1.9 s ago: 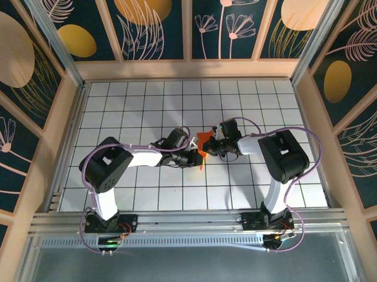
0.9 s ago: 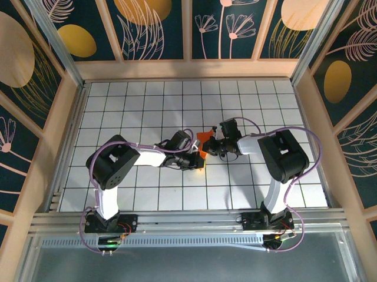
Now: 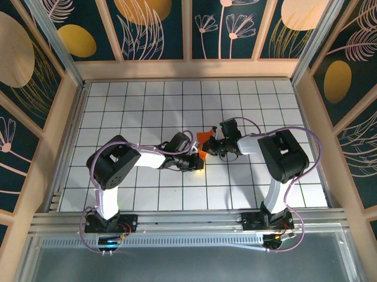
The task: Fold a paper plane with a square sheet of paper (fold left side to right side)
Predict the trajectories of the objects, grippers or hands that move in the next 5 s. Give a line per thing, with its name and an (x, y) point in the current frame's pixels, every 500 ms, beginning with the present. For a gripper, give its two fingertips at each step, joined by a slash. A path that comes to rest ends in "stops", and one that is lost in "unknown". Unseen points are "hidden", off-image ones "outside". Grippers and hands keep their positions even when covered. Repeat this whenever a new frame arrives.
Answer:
robot's left gripper: (206, 166)/(206, 166) (206, 166)/(206, 166) (204, 169)/(204, 169) (207, 155)/(208, 155) (206, 159)/(206, 159) (206, 161)/(206, 161) (205, 165)/(205, 165) (203, 170)/(203, 170) (204, 159)/(204, 159) (204, 162)/(204, 162) (204, 162)/(204, 162)

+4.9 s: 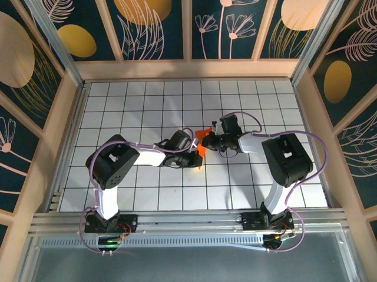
robot's left gripper: (203, 162)/(204, 162) (203, 162)/(204, 162) (203, 161)/(203, 161) (211, 144)/(211, 144) (208, 150)/(208, 150) (206, 153)/(206, 153) (206, 158)/(206, 158) (203, 166)/(203, 166) (201, 169)/(202, 169) (174, 145)/(178, 144) (151, 142)/(160, 138)
robot's right gripper: (202, 144)/(202, 144) (205, 138)/(205, 138) (206, 137)/(206, 137) (206, 137)/(206, 137) (206, 137)/(206, 137) (206, 137)/(206, 137) (206, 137)/(206, 137) (206, 137)/(206, 137) (205, 135)/(205, 135) (206, 122)/(213, 123) (197, 136)/(208, 134)

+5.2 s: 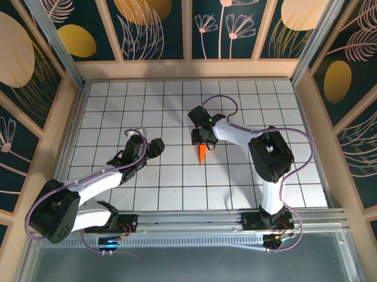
orange paper plane: (202, 143) (202, 143) (199, 135) (185, 130) (178, 139) (181, 141) stops
robot's left gripper: (151, 143)/(161, 139) (150, 145)/(160, 141) (142, 140)/(153, 135) (123, 145)/(136, 137) (121, 147)/(133, 139) (121, 148)/(134, 139) (121, 148)/(135, 139) (126, 150)/(141, 141) stops
robot's right gripper: (197, 140)/(207, 138) (201, 141)/(205, 140) (204, 131)/(204, 131) (192, 128)/(192, 128) (185, 137)/(185, 137) (187, 139)/(188, 139) (189, 140)/(194, 141) (180, 135)/(189, 133) (178, 142)/(188, 140) (177, 144)/(186, 142) (180, 145)/(186, 144)

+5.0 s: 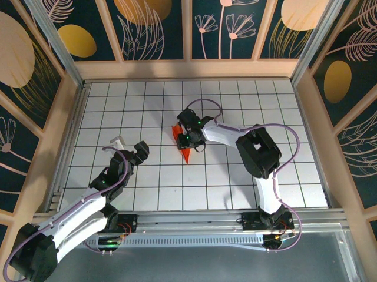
orange paper plane: (182, 142) (183, 142) (189, 132) (196, 123) (201, 117) (202, 116) stops
robot's left gripper: (126, 150)/(141, 141) (126, 151)/(141, 141) (126, 151)/(141, 141) (131, 148)/(148, 141) (133, 148)/(151, 144) (135, 150)/(153, 145) (135, 150)/(153, 146) (135, 150)/(153, 146) (135, 149)/(153, 144) stops
robot's right gripper: (180, 145)/(186, 144) (182, 147)/(184, 147) (182, 147)/(182, 147) (191, 131)/(191, 131) (203, 123)/(203, 123) (204, 122)/(204, 122) (205, 123)/(205, 123) (202, 124)/(207, 123) stops

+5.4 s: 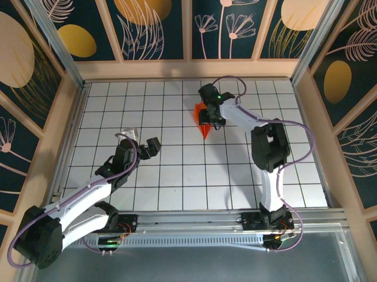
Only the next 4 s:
robot's left gripper: (136, 142)/(154, 136) (115, 128)/(134, 119) (98, 130)/(118, 121) (92, 135)/(112, 125) (96, 133)/(117, 125) (102, 129)/(123, 124) (101, 130)/(122, 126) (98, 127)/(119, 122) (98, 128)/(119, 123)
robot's right gripper: (204, 121)/(217, 120) (230, 114)/(249, 116) (262, 127)/(283, 134) (266, 139)/(286, 146) (265, 130)/(286, 135) (257, 130)/(278, 132) (256, 125)/(276, 127) stops

